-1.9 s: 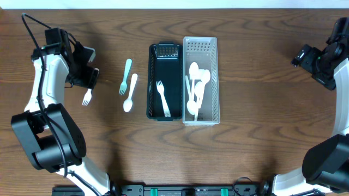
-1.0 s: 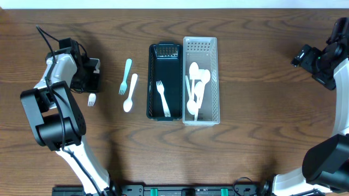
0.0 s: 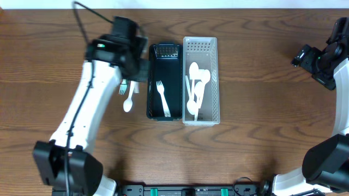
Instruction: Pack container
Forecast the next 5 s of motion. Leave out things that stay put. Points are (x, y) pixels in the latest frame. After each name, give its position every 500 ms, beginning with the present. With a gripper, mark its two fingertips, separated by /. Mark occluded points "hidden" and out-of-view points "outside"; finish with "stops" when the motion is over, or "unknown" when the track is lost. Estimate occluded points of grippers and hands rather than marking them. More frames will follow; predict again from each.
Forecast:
white plastic fork: (140, 71) (177, 87) (171, 89) stops
light teal plastic fork: (125, 77) hidden (125, 77) (125, 77) (125, 77) (125, 79) (121, 70) (146, 53) (166, 79) (167, 84) (167, 88)
robot's left gripper: (140, 73)/(141, 73) (157, 80)/(169, 80) (116, 69)/(133, 68) (115, 73)/(129, 75) (118, 76)/(128, 79) (121, 78)/(125, 79) (118, 75)/(120, 75) (151, 58)/(153, 58) (160, 83)/(169, 83) (120, 65)/(139, 64) (113, 85)/(128, 85)

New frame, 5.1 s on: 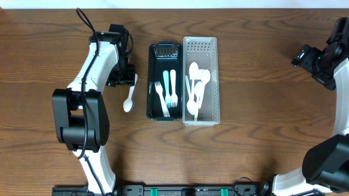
white plastic spoon: (130, 94) (130, 94) (130, 94) (130, 91) (135, 73) (164, 65) (161, 81) (158, 82) stops
robot's left gripper: (115, 86)/(130, 86) (119, 102)/(132, 103) (122, 106)/(134, 106) (124, 108)/(131, 108) (132, 74)/(141, 75) (160, 76)/(169, 77) (159, 83)/(177, 84) (91, 75)/(124, 70) (66, 93)/(101, 85) stops
robot's right gripper: (296, 62)/(322, 79) (296, 62)/(322, 79) (296, 62)/(322, 79) (296, 62)/(322, 79) (296, 62)/(322, 79) (296, 62)/(322, 79) (296, 62)/(322, 79) (297, 62)/(322, 79) (296, 62)/(322, 79) (272, 55)/(300, 68) (248, 73)/(282, 78)

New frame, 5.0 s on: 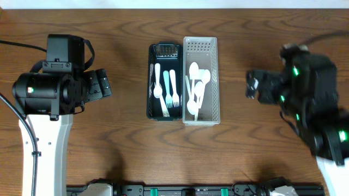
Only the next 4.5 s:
robot's left gripper: (65, 93)/(100, 85) (65, 93)/(100, 85) (65, 93)/(100, 85) (65, 93)/(100, 85) (65, 93)/(100, 85) (62, 110)/(98, 101) (66, 107)/(96, 94) (81, 125)/(107, 114) (80, 125)/(106, 114) (82, 129)/(108, 118)
robot's right gripper: (248, 73)/(282, 78) (274, 109)/(306, 117) (259, 120)/(287, 125) (256, 120)/(283, 124) stops

